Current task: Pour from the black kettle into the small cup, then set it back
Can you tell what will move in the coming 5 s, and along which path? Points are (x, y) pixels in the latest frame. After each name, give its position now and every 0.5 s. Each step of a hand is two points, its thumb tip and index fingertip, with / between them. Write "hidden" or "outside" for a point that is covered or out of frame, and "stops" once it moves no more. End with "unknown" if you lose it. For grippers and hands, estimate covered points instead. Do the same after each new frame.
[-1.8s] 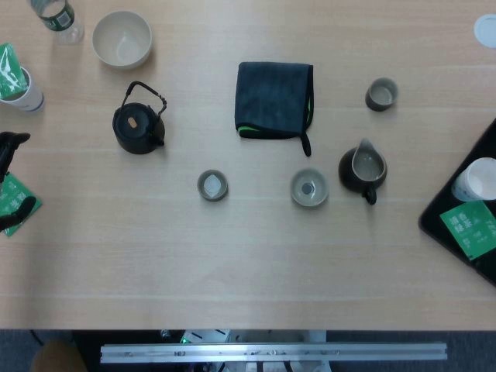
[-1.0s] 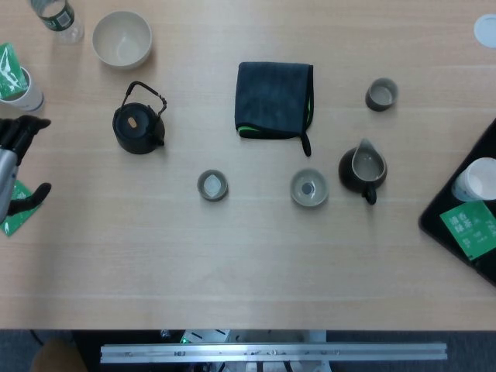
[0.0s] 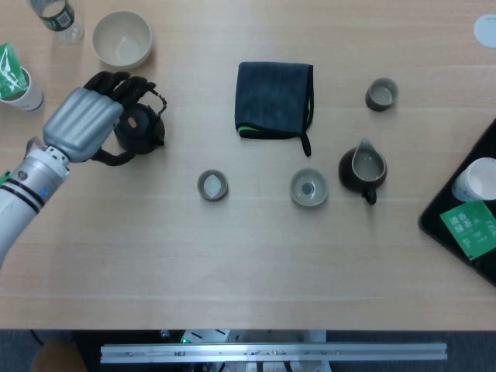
black kettle: (139, 125) (139, 125) (139, 125) (139, 125) (137, 128) (135, 131) (136, 132) (138, 136) (137, 134) (137, 133) (133, 137)
robot hand: (133, 153)/(154, 85) (162, 140)/(170, 83) (181, 130)/(178, 83) (180, 125)/(169, 89) (174, 129)/(161, 98) (168, 134)/(155, 104) (158, 143)/(151, 115) (155, 149)/(149, 123) (156, 146)/(150, 122) (151, 143)/(146, 119) (148, 144)/(145, 122)

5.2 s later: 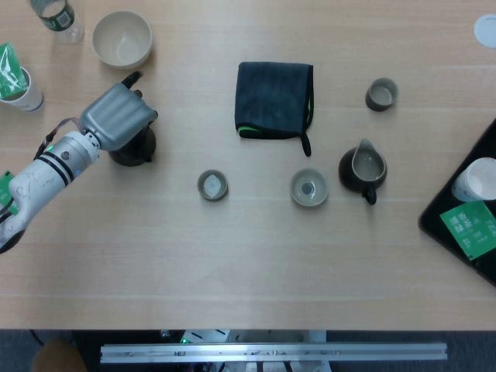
black kettle: (132, 139) (130, 142) (123, 147) (126, 144) (130, 134) (121, 128) (101, 125) (85, 125) (93, 135) (118, 151) (133, 155)
robot hand: (146, 145)/(146, 125) (144, 147)/(144, 128) (139, 150)/(139, 130) (140, 148)/(136, 127) (150, 147)/(131, 124) (148, 138)/(122, 117) (121, 132)/(99, 110) (104, 131)/(82, 108) (112, 141)/(91, 117) (137, 155)/(118, 132) (154, 159)/(139, 141)

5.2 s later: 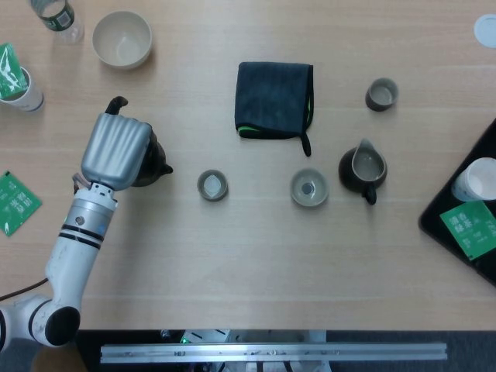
black kettle: (139, 157) (146, 158) (160, 156) (167, 155) (171, 155) (175, 155) (178, 157) (179, 157) (179, 156) (177, 155) (170, 153)
robot hand: (161, 161)/(148, 145) (171, 162)/(160, 147) (189, 161)/(177, 151) (199, 163)/(187, 155) (201, 166)/(190, 157) (200, 169)/(191, 159) (202, 172)/(194, 162) (202, 173)/(195, 163) (203, 172)/(195, 162) (201, 170)/(193, 160) (198, 163)/(188, 153)

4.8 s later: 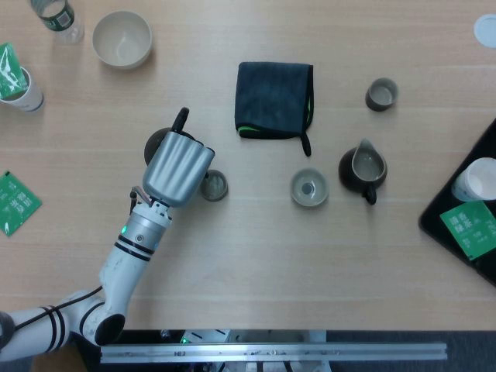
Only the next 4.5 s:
black kettle: (174, 153) (165, 152) (151, 136) (129, 137) (121, 140) (122, 143) (128, 142) stops
robot hand: (199, 167)/(190, 157) (196, 157)/(184, 146) (171, 133)/(163, 116) (141, 129)/(133, 112) (130, 132)/(121, 116) (135, 136)/(122, 119) (149, 134)/(132, 107) (125, 130)/(110, 89) (55, 148)/(40, 102) (9, 172)/(0, 128)

